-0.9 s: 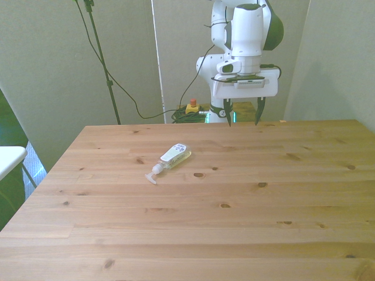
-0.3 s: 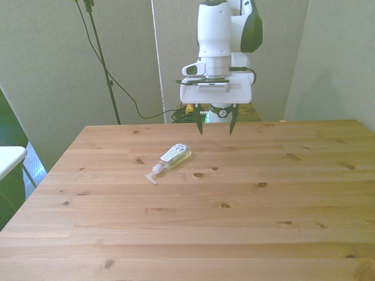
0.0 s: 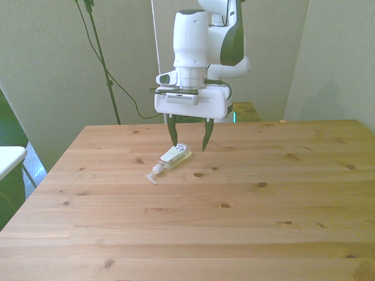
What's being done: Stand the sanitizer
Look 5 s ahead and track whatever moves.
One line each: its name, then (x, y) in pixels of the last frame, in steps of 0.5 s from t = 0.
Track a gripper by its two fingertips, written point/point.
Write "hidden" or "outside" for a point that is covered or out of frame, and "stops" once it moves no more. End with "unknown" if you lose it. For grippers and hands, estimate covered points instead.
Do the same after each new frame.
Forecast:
clear sanitizer pump bottle: (172, 160) (172, 160) (172, 160) (172, 160) (172, 160) (172, 160) (174, 164) (168, 167) (156, 174) (163, 180) (168, 180)
robot gripper: (175, 146)/(203, 150) (153, 158)/(176, 167) (146, 168)/(168, 179) (146, 173)/(165, 183) (148, 175)/(160, 182) (150, 176)/(157, 180) (150, 176)/(154, 179) (142, 163)/(145, 167) (134, 153)/(137, 157) (149, 156)/(152, 159) (157, 155)/(162, 162)

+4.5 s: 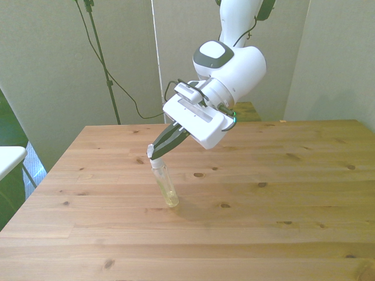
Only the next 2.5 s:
clear sanitizer pump bottle: (163, 180) (168, 180) (172, 180) (175, 180) stops
robot gripper: (149, 156)/(152, 159) (157, 155)/(162, 162) (164, 154)/(172, 165) (174, 152)/(185, 165) (191, 146)/(210, 155) (208, 140)/(235, 144)

